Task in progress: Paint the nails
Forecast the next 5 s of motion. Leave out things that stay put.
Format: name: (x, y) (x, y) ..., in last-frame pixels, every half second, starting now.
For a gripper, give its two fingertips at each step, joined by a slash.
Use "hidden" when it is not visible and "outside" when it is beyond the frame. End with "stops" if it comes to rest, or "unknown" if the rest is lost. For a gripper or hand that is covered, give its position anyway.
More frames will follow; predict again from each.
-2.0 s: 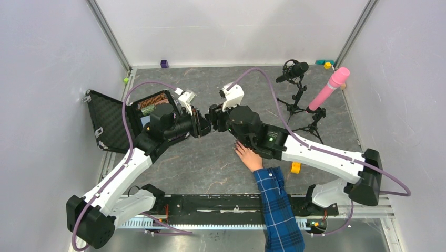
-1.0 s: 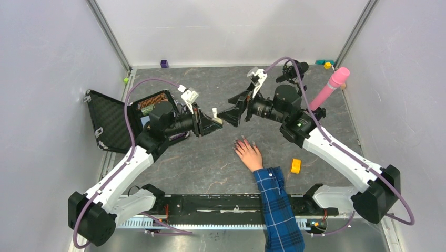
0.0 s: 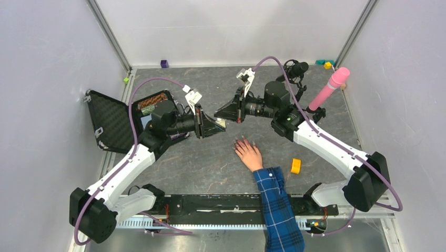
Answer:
nail polish bottle with white cap: (220, 121) (217, 122) hidden hidden hidden (212, 113) (216, 115) (222, 123) stops
robot's left gripper: (224, 127)/(225, 128) (221, 127)/(223, 128) (215, 127)/(217, 128) (213, 125)/(215, 126) (214, 121)/(216, 121) (215, 118)/(217, 119) (221, 122)/(222, 123) (226, 128)/(227, 130) (227, 129)/(227, 131) (226, 129)/(227, 131) (223, 128)/(224, 129)
robot's right gripper: (216, 113)/(216, 113) (213, 114)/(214, 114) (209, 114)/(209, 113) (206, 112)/(206, 112) (205, 111)/(215, 106) (231, 95)/(248, 88) (225, 107)/(236, 97) (219, 112)/(222, 105) (217, 116)/(218, 112) (217, 115)/(217, 115) (215, 115)/(215, 114)

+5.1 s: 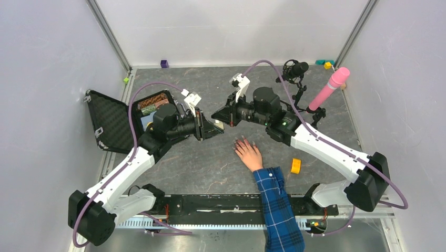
nail polish bottle with white cap: (218, 123) hidden hidden (209, 115) (215, 118) (220, 121) (222, 123) (221, 124) (215, 124) hidden hidden
robot's left gripper: (221, 128)/(223, 129) (215, 132)/(217, 133) (212, 131)/(215, 132) (212, 121)/(214, 122) (221, 124)/(222, 126) (226, 128)/(227, 130) (227, 130)/(227, 132) (225, 129)/(226, 131) (220, 130)/(221, 131) (212, 130)/(214, 130) (214, 125)/(217, 125)
robot's right gripper: (214, 115)/(214, 115) (210, 119)/(210, 119) (206, 120)/(213, 117) (218, 113)/(238, 105) (226, 110)/(241, 100) (219, 118)/(223, 109) (217, 117)/(218, 116) (218, 117)/(218, 117) (213, 117)/(213, 117) (206, 117)/(207, 117) (209, 115)/(224, 109)

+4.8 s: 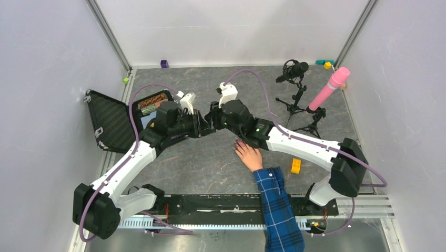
nail polish bottle with white cap: hidden (214, 116) (220, 120) (223, 128) (224, 130) (224, 129) (222, 125) hidden hidden (215, 116) (219, 122)
robot's left gripper: (213, 129)/(215, 130) (217, 122)/(219, 123) (225, 127)/(225, 129) (228, 136)/(228, 138) (229, 137)/(229, 139) (228, 135)/(229, 137) (226, 130)/(227, 132) (220, 128)/(222, 129) (218, 126)/(220, 127) (218, 121)/(219, 122) (224, 129)/(224, 131)
robot's right gripper: (205, 117)/(211, 115) (224, 103)/(243, 97) (231, 107)/(241, 97) (225, 120)/(225, 109) (220, 122)/(219, 118) (220, 121)/(220, 121) (219, 117)/(219, 116) (214, 115)/(215, 115) (211, 114)/(214, 112) (229, 102)/(249, 95) (227, 113)/(237, 100)

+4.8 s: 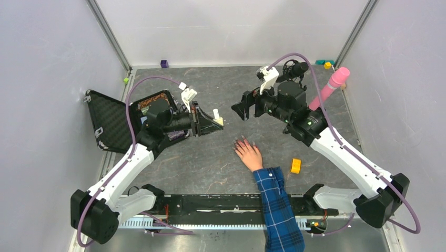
nail polish bottle with white cap: (218, 118) (221, 127) (222, 129) (222, 130) (220, 128) (215, 127) hidden (214, 118) (217, 122) (220, 125) (221, 129)
robot's left gripper: (222, 125)/(223, 126) (225, 133)/(225, 136) (227, 136)/(227, 139) (227, 137)/(227, 139) (223, 133)/(224, 135) (218, 131)/(220, 132) (216, 129)/(218, 131) (217, 124)/(219, 126) (221, 125)/(222, 127) (225, 133)/(225, 135) (226, 138)/(226, 140)
robot's right gripper: (233, 106)/(249, 96) (224, 123)/(227, 109) (220, 122)/(220, 117) (218, 123)/(218, 123) (216, 120)/(216, 120) (213, 118)/(213, 118) (210, 116)/(211, 115) (215, 111)/(233, 102) (225, 111)/(240, 97) (218, 128)/(221, 112) (216, 125)/(216, 121)

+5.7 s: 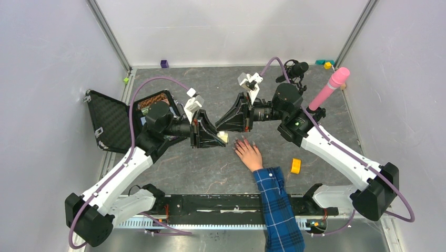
nail polish bottle with white cap: (222, 135) (221, 130) (219, 126) hidden (213, 116) (217, 119) (220, 123) (222, 125) (223, 127) (223, 128) (216, 124)
robot's left gripper: (227, 139)/(226, 142) (225, 134)/(226, 136) (220, 129)/(222, 131) (213, 129)/(215, 130) (216, 123)/(218, 124) (221, 123)/(223, 125) (225, 129)/(226, 131) (229, 133)/(228, 135) (230, 134)/(229, 137) (228, 131)/(229, 133) (219, 126)/(221, 127)
robot's right gripper: (216, 127)/(216, 125) (216, 122)/(216, 120) (211, 117)/(212, 116) (205, 116)/(206, 115) (212, 110)/(221, 105) (230, 102)/(244, 95) (226, 116)/(229, 102) (222, 124)/(220, 112) (220, 124)/(219, 119) (219, 120)/(219, 118) (212, 116)/(213, 114)

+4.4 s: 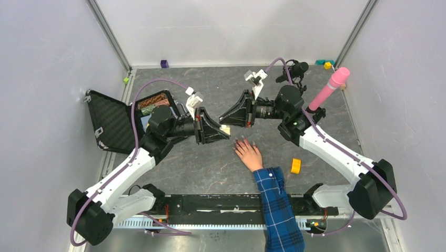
nail polish bottle with white cap: (224, 128) (217, 125) (212, 123) hidden (235, 128) (230, 132) (223, 134) (220, 135) (217, 135) stops
robot's left gripper: (229, 132)/(229, 134) (220, 127)/(222, 128) (213, 123)/(216, 124) (210, 122)/(217, 125) (192, 115)/(208, 119) (184, 115)/(202, 118) (183, 114)/(200, 117) stops
robot's right gripper: (219, 121)/(219, 119) (213, 116)/(214, 115) (206, 113)/(208, 112) (210, 113)/(212, 112) (236, 119)/(238, 118) (229, 124)/(231, 123) (220, 128)/(222, 127) (218, 129)/(219, 128) (216, 130)/(221, 127) (215, 132)/(223, 126) (216, 132)/(227, 123)

